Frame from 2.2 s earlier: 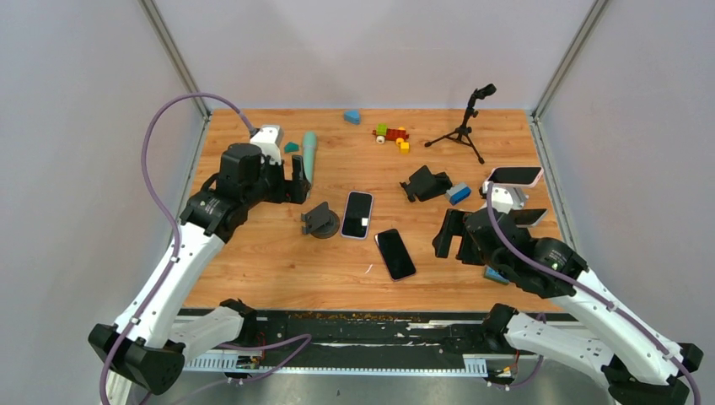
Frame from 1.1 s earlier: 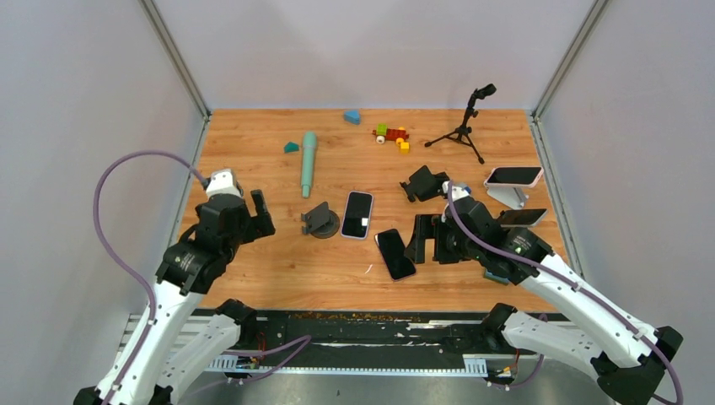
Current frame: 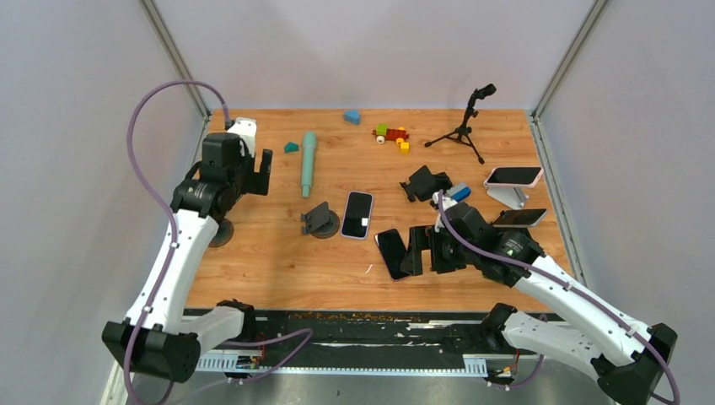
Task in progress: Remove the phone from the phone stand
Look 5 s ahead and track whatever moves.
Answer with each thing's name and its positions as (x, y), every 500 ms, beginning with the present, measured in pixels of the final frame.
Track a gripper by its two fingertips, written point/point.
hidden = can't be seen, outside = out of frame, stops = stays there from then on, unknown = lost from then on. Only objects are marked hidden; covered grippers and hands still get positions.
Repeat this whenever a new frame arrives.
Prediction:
robot's left gripper: (225, 173)/(261, 178) (227, 150)/(260, 164) (229, 163)/(257, 182) (224, 171)/(248, 189) (225, 174)/(248, 192) (223, 172)/(247, 192) (223, 175)/(246, 196) (219, 158)/(247, 178) (188, 152)/(228, 146) (179, 190)/(216, 173) (175, 195)/(213, 177)
robot's right gripper: (402, 267)/(432, 262) (397, 274)/(426, 268) (394, 275)/(423, 270) (392, 276)/(421, 271) (389, 276)/(418, 271) (386, 277)/(415, 272) (385, 276)/(414, 271) (384, 274)/(413, 269) (323, 226)/(349, 218) (251, 200)/(273, 194) (236, 187)/(253, 188)

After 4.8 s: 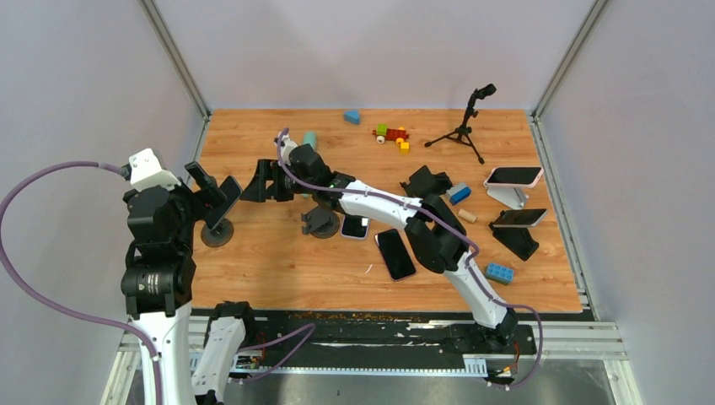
black phone: (221, 202) (221, 202) (221, 202) (221, 202) (221, 202) (221, 202) (227, 185) (301, 183) (387, 225) (398, 256) (399, 265)
robot's left gripper: (175, 194)/(212, 177) (174, 195)/(212, 178) (174, 195)/(212, 178) (176, 196)/(215, 181) (178, 196)/(217, 182) (176, 197)/(216, 184) (174, 198)/(215, 185) (214, 170)/(252, 168) (335, 206)/(359, 229) (377, 234)/(396, 262) (388, 238)/(409, 266)
robot's right gripper: (243, 193)/(263, 192) (227, 186)/(243, 187) (229, 188)/(242, 189) (229, 185)/(239, 187) (231, 186)/(237, 187) (234, 184)/(237, 185) (239, 167)/(242, 168) (319, 163)/(322, 163) (401, 216)/(405, 216) (408, 238)/(411, 238) (408, 244)/(411, 244)

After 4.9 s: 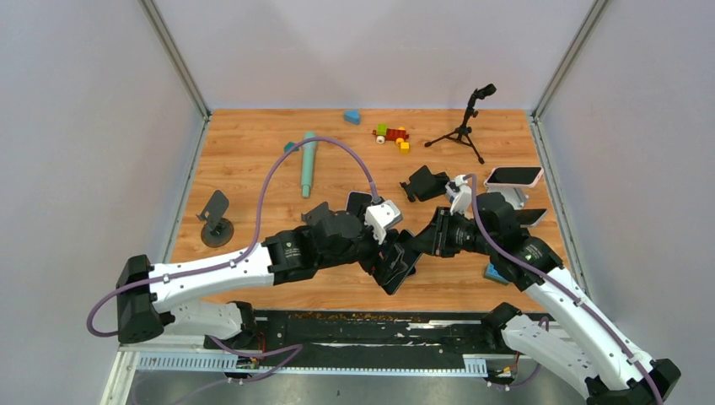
black phone: (399, 264) (398, 268) (398, 270) (396, 272) (385, 275) (364, 274) (351, 272) (357, 270) stops
robot's left gripper: (386, 238)/(407, 266) (395, 247)/(416, 275) (398, 252)/(416, 275) (399, 254)/(417, 276) (387, 256)/(406, 277) (353, 258)/(374, 276) (342, 261)/(361, 278) (352, 257)/(372, 273) stops
robot's right gripper: (409, 243)/(412, 243) (408, 246)/(411, 246) (409, 248)/(412, 248) (410, 250)/(413, 250) (407, 248)/(422, 250) (424, 244)/(444, 248) (427, 248)/(447, 252) stops

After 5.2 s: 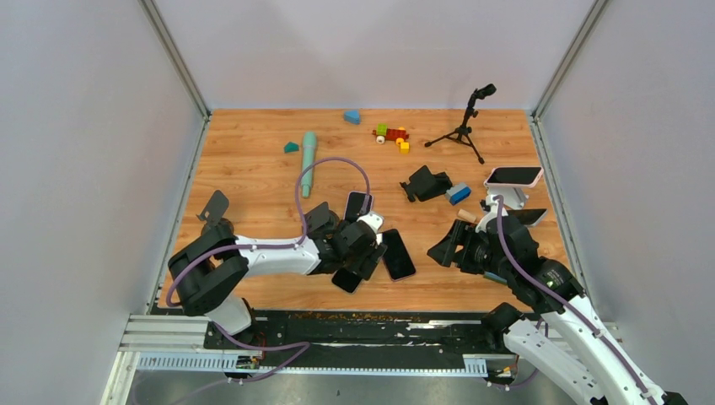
black phone: (355, 269) (338, 263) (325, 266) stops
robot's left gripper: (343, 252)/(369, 268) (322, 250)/(350, 260) (312, 236)/(342, 247) (309, 238)/(337, 252) (311, 238)/(339, 253) (344, 219)/(369, 239) (403, 203)/(422, 228) (396, 214)/(414, 238) (449, 217)/(460, 247) (414, 225)/(427, 253) (350, 216)/(372, 243)
robot's right gripper: (429, 252)/(450, 256) (430, 251)/(451, 256) (430, 235)/(456, 240) (473, 196)/(500, 211) (524, 180)/(543, 203) (519, 169)/(538, 191) (505, 177)/(526, 195) (454, 175)/(482, 181) (515, 218)/(553, 223) (486, 247)/(521, 260) (512, 183)/(541, 211)

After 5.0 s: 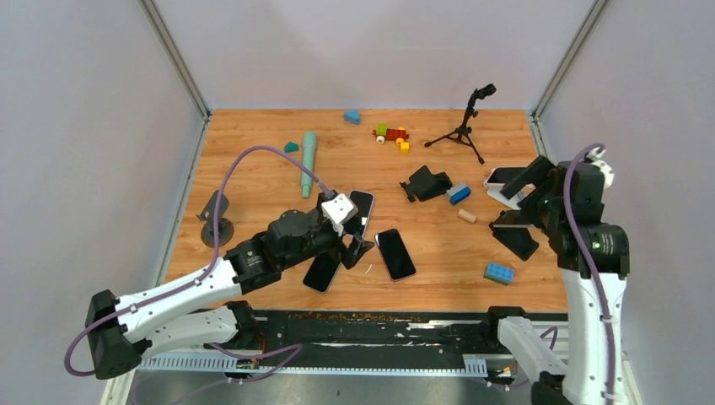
silver-edged black phone: (520, 218) (520, 218) (520, 218) (520, 218) (520, 218) (519, 218) (516, 216) (514, 217) (511, 216) (507, 217) (501, 220)
robot's left gripper: (352, 216)/(374, 243) (329, 221)/(354, 246) (330, 226)/(354, 250) (331, 230)/(354, 254) stops
robot's right gripper: (508, 186)/(538, 213) (569, 175)/(568, 215) (566, 217)/(552, 250) (554, 231)/(536, 259) (546, 230)/(528, 253) (530, 227)/(517, 247) (524, 227)/(517, 239) (522, 226)/(517, 237) (518, 221)/(514, 232) (510, 219)/(509, 227) (505, 220)/(504, 228)

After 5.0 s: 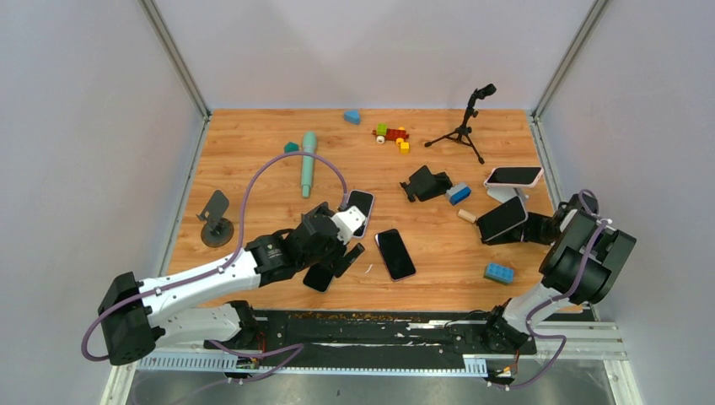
silver-edged black phone: (502, 219) (493, 228) (478, 230) (460, 231) stops
black folding phone stand: (506, 230) (497, 238) (483, 240) (465, 240) stops
robot's left gripper: (329, 232)/(351, 257) (335, 232)/(358, 256) (338, 234)/(361, 258) (338, 235)/(361, 258) (338, 235)/(361, 259) (338, 235)/(361, 259) (340, 236)/(363, 259) (368, 215)/(391, 240) (400, 215)/(420, 239) (435, 218)/(452, 244) (447, 213)/(465, 241)
robot's right gripper: (505, 220)/(504, 228) (496, 226)/(495, 234) (480, 227)/(479, 234) (461, 225)/(460, 232) (456, 218)/(454, 236) (470, 222)/(467, 243) (499, 242)/(494, 263) (551, 207)/(556, 228) (505, 192)/(530, 203) (493, 193)/(518, 200) (482, 214)/(507, 218)

